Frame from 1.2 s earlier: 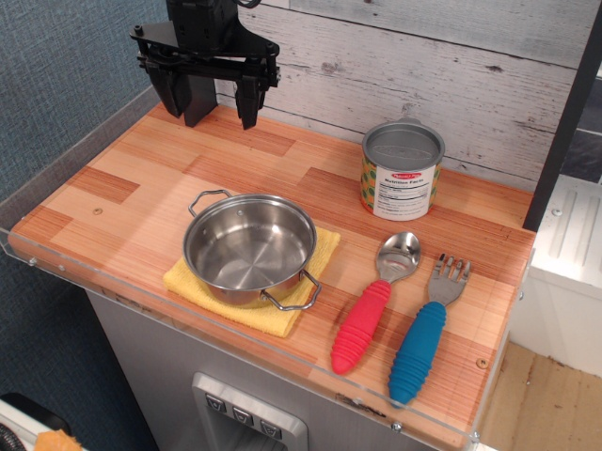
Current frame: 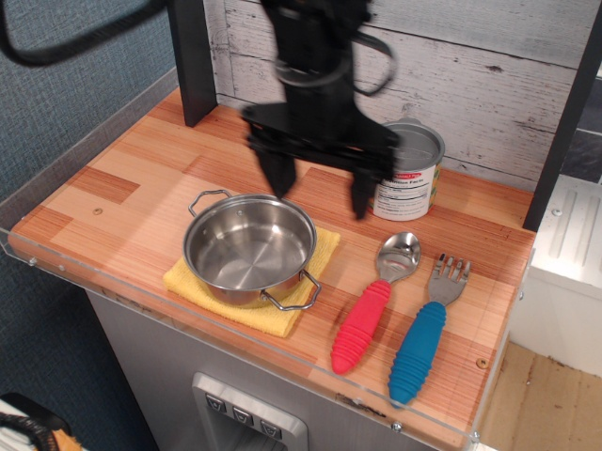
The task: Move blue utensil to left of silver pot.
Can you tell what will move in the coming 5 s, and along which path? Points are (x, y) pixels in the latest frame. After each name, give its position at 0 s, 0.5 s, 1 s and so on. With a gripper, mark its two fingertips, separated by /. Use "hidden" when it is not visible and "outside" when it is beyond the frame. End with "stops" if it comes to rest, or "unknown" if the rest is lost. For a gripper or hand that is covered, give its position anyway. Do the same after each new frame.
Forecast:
blue-handled fork: (428, 331) (428, 331) (428, 331) (428, 331) (434, 333) (432, 327) (395, 287) (358, 247) (272, 204) (194, 175) (159, 170)
black robot gripper: (281, 195)/(359, 218) (326, 246)/(407, 272) (372, 297)/(454, 326) (391, 320)/(474, 353) (405, 331)/(467, 358) (410, 328)/(451, 346) (374, 289)/(415, 303) (338, 249)/(379, 260) (255, 205)/(293, 215) (178, 174)/(214, 185) (141, 170)/(174, 180)

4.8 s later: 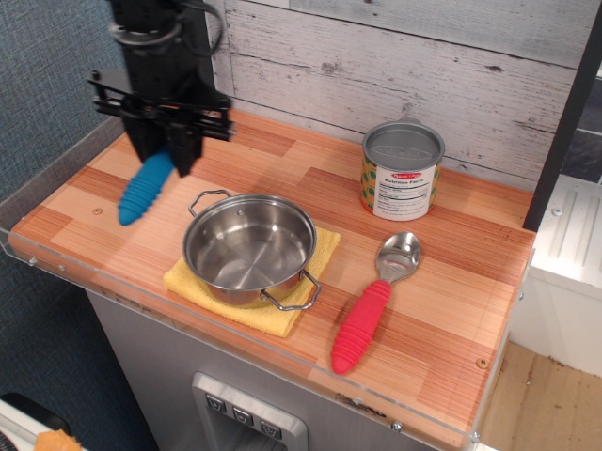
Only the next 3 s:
blue-handled fork: (167, 167) (148, 175) (139, 185) (146, 200) (152, 214) stops
black robot gripper: (150, 166)/(182, 176) (128, 176)/(160, 186) (119, 188)/(149, 197) (126, 202)/(155, 211) (134, 216)/(162, 225) (123, 213)/(168, 225) (110, 192)/(168, 204)

